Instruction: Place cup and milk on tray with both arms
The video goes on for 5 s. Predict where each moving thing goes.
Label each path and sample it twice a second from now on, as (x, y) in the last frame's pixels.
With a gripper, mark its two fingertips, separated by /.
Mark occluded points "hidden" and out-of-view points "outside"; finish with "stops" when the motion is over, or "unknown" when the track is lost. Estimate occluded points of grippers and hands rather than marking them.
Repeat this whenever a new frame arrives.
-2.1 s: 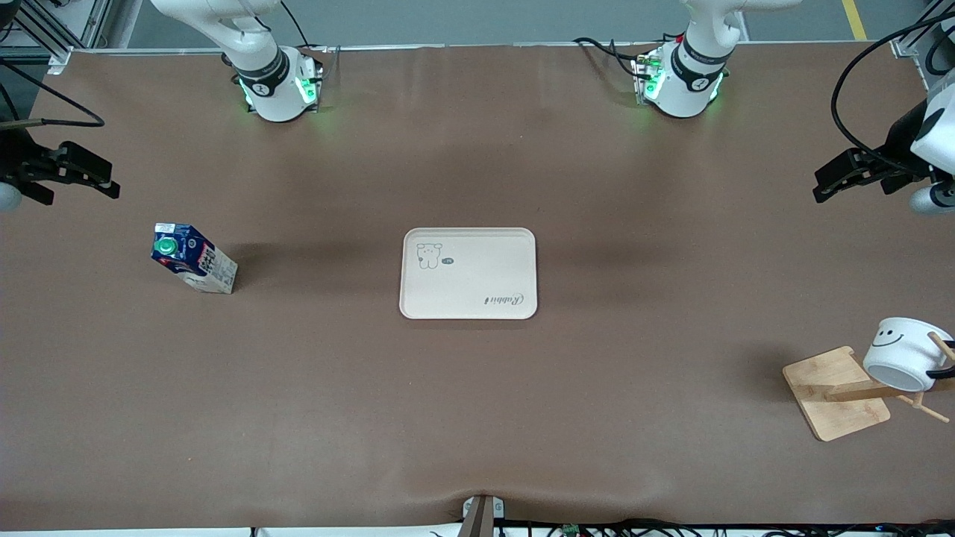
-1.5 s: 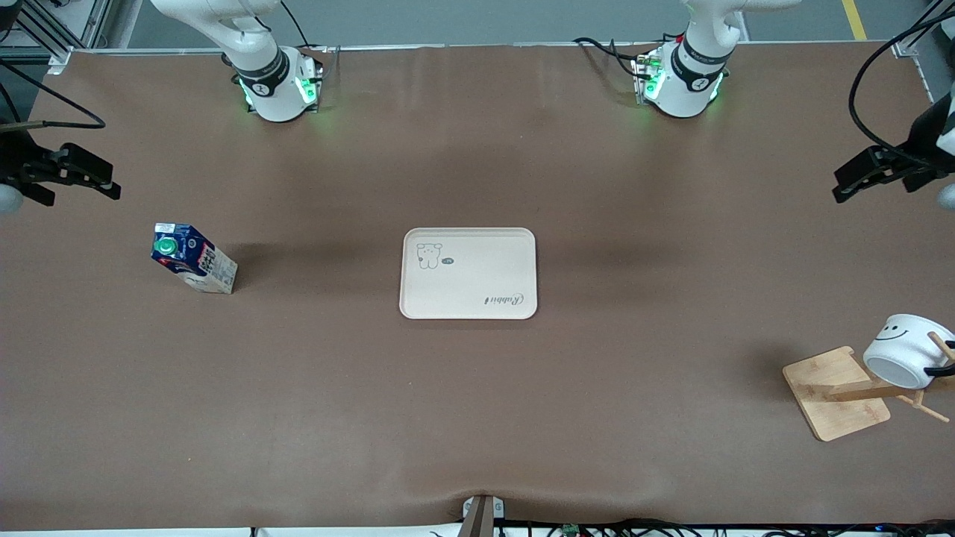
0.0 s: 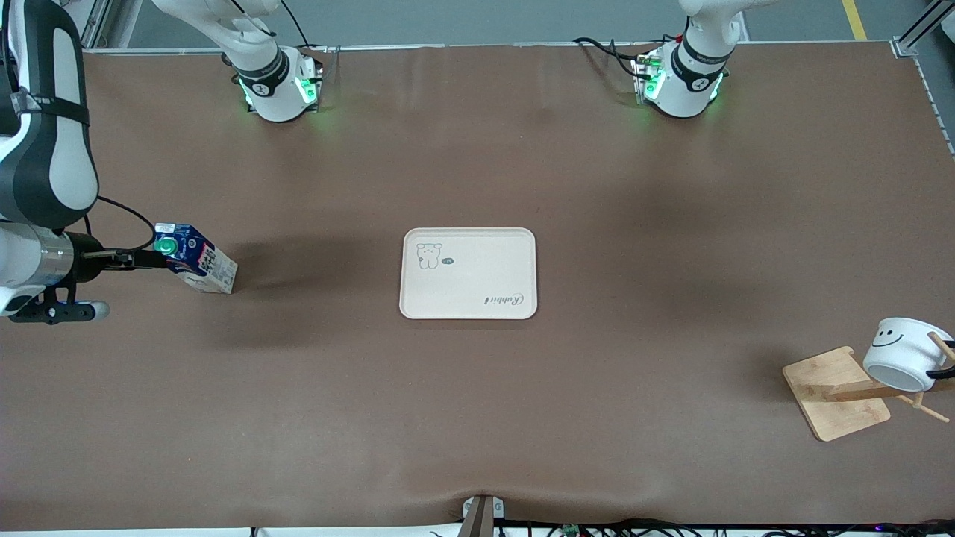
blue and white milk carton: (194, 258) (194, 258) (194, 258) (194, 258) (194, 258) (199, 258) (205, 252) (304, 236) (385, 227) (414, 233) (439, 239)
robot's left gripper: outside (954, 316)/outside (944, 319)/(954, 289) (925, 313)/(952, 294) (912, 310)/(949, 297) (902, 311)/(935, 305) (929, 327)/outside (921, 335)/(946, 330) (915, 343)/(935, 340) (911, 347)/(926, 345) (918, 349)/(924, 348)
robot's right gripper: (113, 262)/(161, 261) (120, 254)/(165, 254) (132, 244)/(175, 248) (143, 238)/(186, 242) (154, 240)/(196, 244) (168, 240)/(201, 244) (174, 233)/(206, 236) (277, 217)/(310, 224) (378, 208)/(410, 215) (428, 218)/(460, 221) (424, 223)/(455, 225)

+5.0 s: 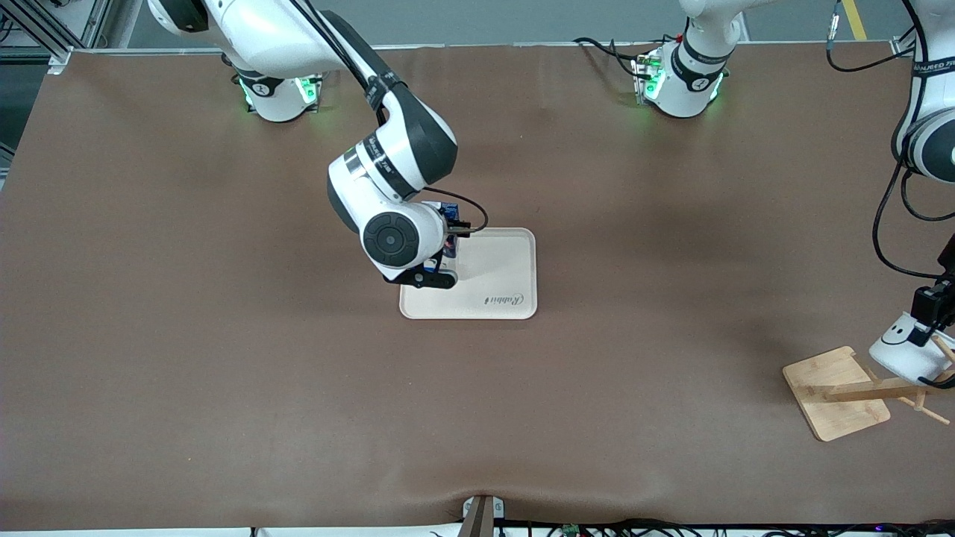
blue and white milk carton: (440, 239) (432, 244) (428, 246) hidden (422, 251) stops
white smiley mug: (913, 349) (914, 345) (914, 345) (911, 342) (907, 334) (909, 323) (890, 310) (814, 314) (727, 311) (632, 303) hidden
robot's left gripper: (918, 349)/(925, 348) (914, 351)/(919, 350) (910, 349)/(915, 349) (906, 343)/(911, 343) (901, 333)/(905, 334) (904, 320)/(906, 320) (875, 306)/(877, 306) (788, 315)/(791, 314) (717, 312)/(721, 311) (617, 302)/(620, 301) (532, 288)/(536, 287)
robot's right gripper: (424, 222)/(455, 225) (416, 229)/(448, 231) (413, 232)/(445, 234) (403, 237)/(446, 239) (401, 242)/(446, 244) (375, 239)/(424, 243) (275, 253)/(325, 267) (122, 251)/(177, 255) (77, 204)/(136, 202) (68, 201)/(127, 199) (63, 216)/(121, 215)

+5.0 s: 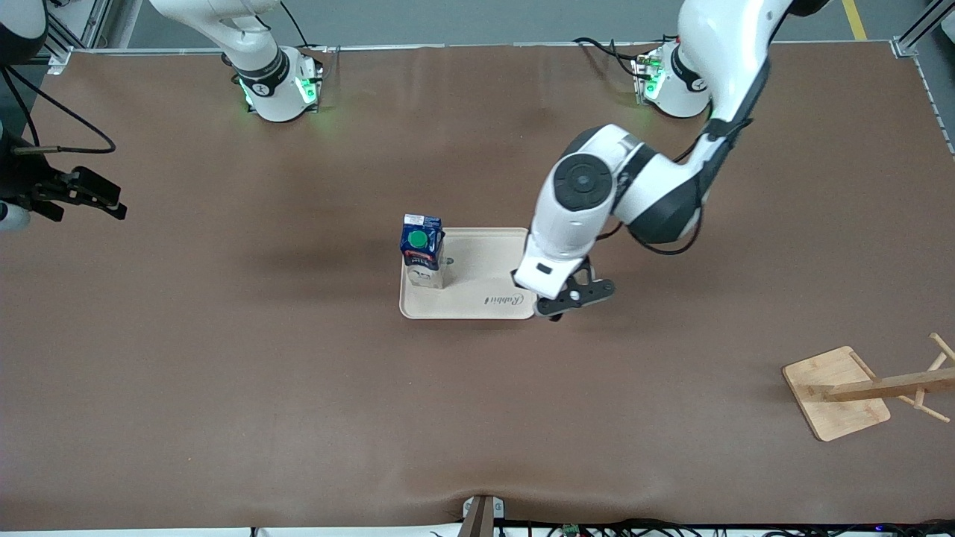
robot's left gripper: (537, 289)/(540, 288) (501, 276)/(504, 275) (486, 269)/(488, 268) (491, 276)/(494, 275) (482, 283)/(502, 276) (499, 306)/(542, 290) (643, 330)/(694, 309) (796, 309)/(853, 285) (854, 239)/(921, 225) (815, 180)/(880, 174) (790, 177)/(852, 175)
robot's right gripper: (63, 215)/(121, 214) (54, 218)/(114, 216) (37, 217)/(99, 215) (25, 216)/(88, 215) (22, 217)/(85, 217) (23, 220)/(85, 220) (2, 215)/(67, 216) stops

